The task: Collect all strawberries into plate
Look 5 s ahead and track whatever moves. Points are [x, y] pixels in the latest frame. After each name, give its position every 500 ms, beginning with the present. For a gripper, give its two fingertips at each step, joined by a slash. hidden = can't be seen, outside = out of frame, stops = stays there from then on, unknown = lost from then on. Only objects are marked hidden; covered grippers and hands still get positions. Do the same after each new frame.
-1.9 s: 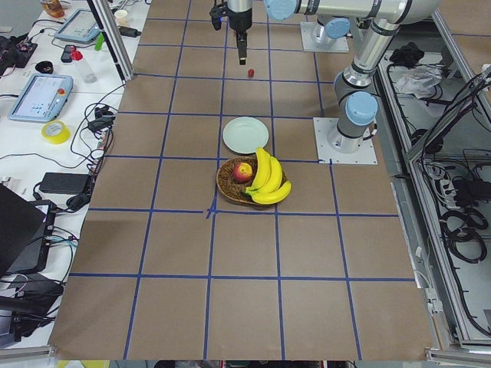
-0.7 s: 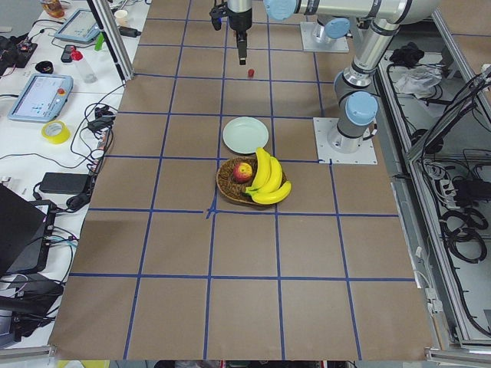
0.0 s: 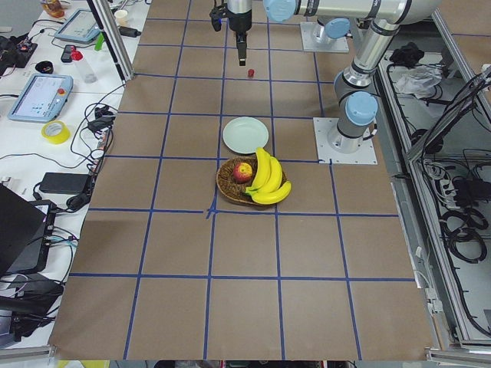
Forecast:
robot's right gripper: outside outside [229, 10]/[230, 1] [237, 28]/[239, 19] [240, 37]/[242, 28] [243, 39]/[244, 31] [243, 39]/[244, 35] [241, 36]/[242, 32] [235, 40]/[236, 37] [240, 69]/[242, 66] [247, 86]/[248, 82]

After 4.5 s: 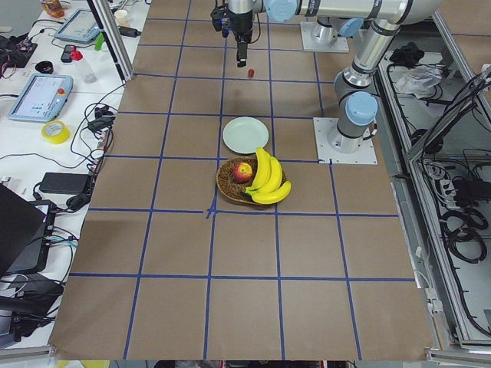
robot's right gripper: [240, 69]/[241, 65] [247, 86]/[248, 82] [245, 85]/[246, 76] [246, 70]/[246, 58] [249, 71]/[250, 60] [247, 70]/[248, 59] [252, 75]/[253, 64] [252, 78]/[253, 72] [251, 77]/[252, 73] [246, 75]/[247, 71] [248, 87]/[249, 82]

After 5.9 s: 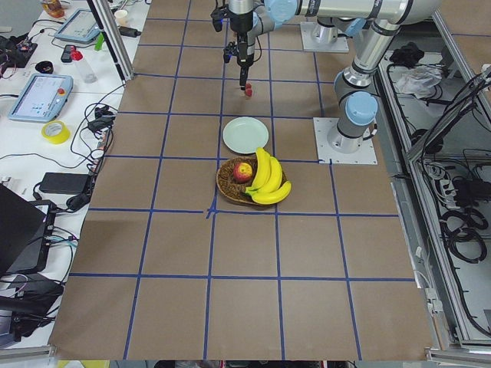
robot's right gripper: [244, 91]/[246, 80] [232, 52]/[233, 41] [231, 31]/[232, 20] [235, 29]/[237, 20] [237, 35]/[239, 27] [237, 36]/[237, 33] [234, 34]/[235, 32] [236, 53]/[237, 50] [244, 82]/[245, 79] [243, 88]/[245, 85] [241, 86]/[244, 80]

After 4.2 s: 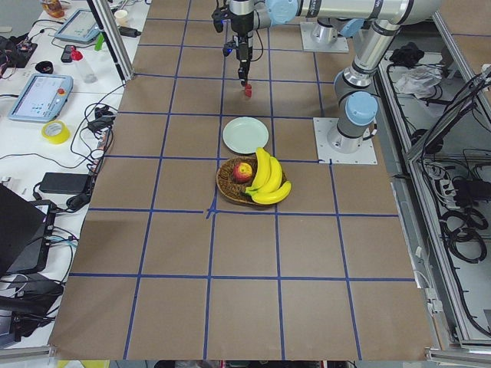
robot's left gripper: [244, 67]/[243, 52] [244, 68]/[243, 53] [242, 72]/[241, 57] [238, 81]/[236, 67] [243, 84]/[235, 70] [246, 87]/[235, 75] [251, 98]/[241, 86] [253, 100]/[243, 89] [254, 101]/[244, 90] [254, 101]/[246, 91] [252, 97]/[249, 93]
robot's right gripper: [244, 86]/[246, 83] [243, 87]/[244, 84] [237, 80]/[241, 71] [229, 40]/[231, 30] [227, 4]/outside outside stops

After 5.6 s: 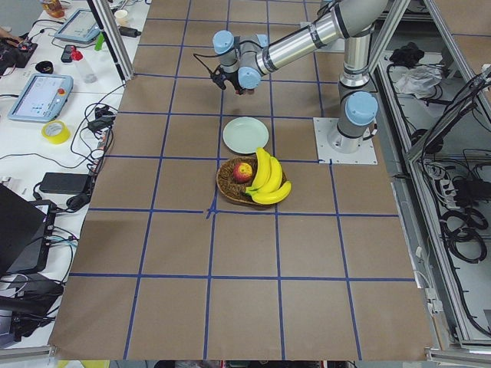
red strawberry: [239, 92] hidden hidden hidden hidden [240, 147] stops
robot's left gripper: [242, 94]/[238, 90] [229, 111]/[227, 107] [236, 131]/[234, 126] [241, 138]/[239, 133] [237, 137]/[233, 124] [228, 113]/[224, 99] [231, 94]/[228, 79] [234, 93]/[231, 79] [241, 95]/[238, 81] [244, 94]/[241, 82] [245, 93]/[243, 83]

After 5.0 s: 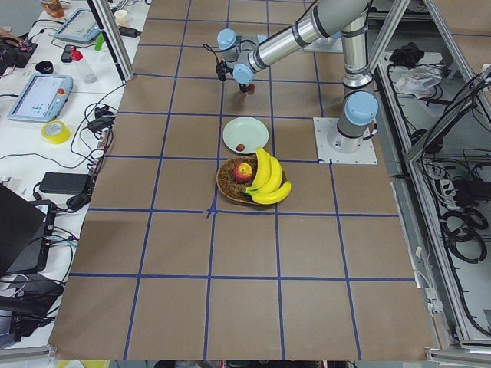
red strawberry: [251, 87] hidden hidden hidden hidden [251, 87] [251, 87] [251, 87] [251, 87] hidden [239, 85]
red strawberry: [243, 87] hidden hidden hidden [257, 131] stops
robot's left gripper: [245, 93]/[243, 84] [239, 89]/[238, 85] [232, 109]/[230, 104] [242, 131]/[240, 126] [243, 133]/[239, 122] [236, 112]/[234, 99] [239, 91]/[236, 78] [249, 90]/[243, 76] [253, 92]/[247, 80] [254, 89]/[251, 85] [244, 88]/[241, 84]

